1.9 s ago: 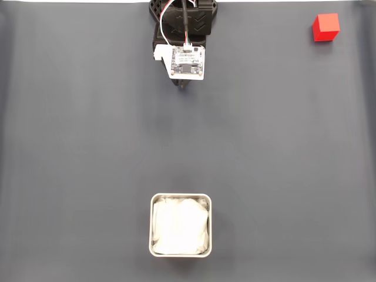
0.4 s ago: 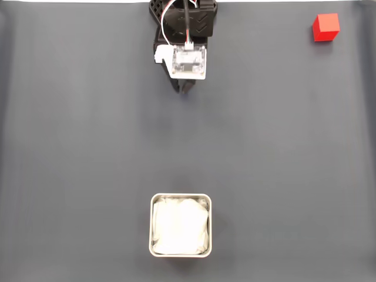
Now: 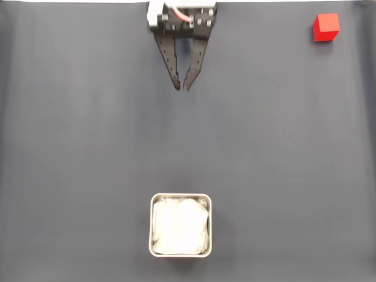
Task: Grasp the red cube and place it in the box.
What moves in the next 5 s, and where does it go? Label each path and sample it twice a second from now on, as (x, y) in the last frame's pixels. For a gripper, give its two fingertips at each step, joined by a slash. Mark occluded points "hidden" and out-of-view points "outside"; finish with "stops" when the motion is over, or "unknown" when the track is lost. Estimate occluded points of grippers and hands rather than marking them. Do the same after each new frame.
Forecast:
black robot gripper: (178, 89)/(186, 90) (179, 87)/(187, 88) (195, 90)/(203, 90) (234, 84)/(241, 82) (264, 74)/(271, 70) (284, 62)/(291, 57) (295, 48)/(301, 43) (305, 33)/(311, 27) (316, 18)/(321, 11) outside outside

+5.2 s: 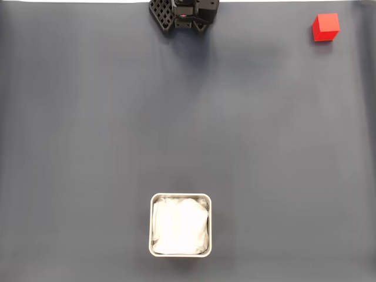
black robot gripper: outside (328, 4)/(333, 0) (328, 13)/(333, 0) (329, 22)/(333, 0) (329, 30)/(333, 1) (328, 37)/(332, 3) (328, 37)/(332, 4) (327, 38)/(331, 4) (327, 38)/(331, 6) (326, 38)/(330, 11) (326, 38)/(329, 16)

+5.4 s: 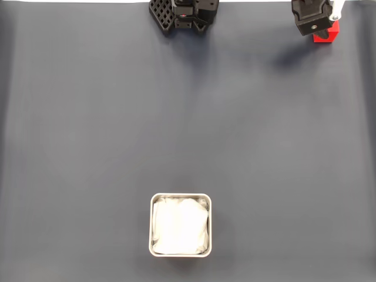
red cube: (325, 29) (329, 27) (333, 41) (337, 52) (326, 76) (315, 99) (301, 123) (276, 151) (252, 174) (227, 193) (202, 211)
black robot gripper: (325, 38)/(328, 19) (329, 36)/(331, 17) (331, 51)/(337, 31) (333, 62)/(341, 41) (319, 85)/(333, 64) (305, 107)/(324, 86) (288, 130)/(312, 111) (262, 156)/(289, 144) (236, 177)/(266, 170) (211, 194)/(242, 192) (187, 211)/(219, 213)

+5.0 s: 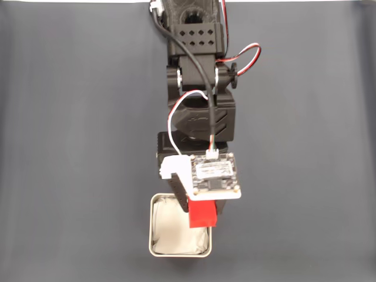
red cube: (202, 211) (188, 213) (180, 217) (181, 220) (182, 233) stops
black robot gripper: (187, 211)/(219, 213) (173, 213)/(204, 217) (165, 216)/(197, 221) (166, 219)/(197, 224) (166, 220)/(233, 214) (166, 220)/(235, 214) (166, 221)/(222, 218) (168, 201)/(194, 202) (172, 154)/(180, 155) (175, 120)/(183, 121) (179, 85)/(185, 87)

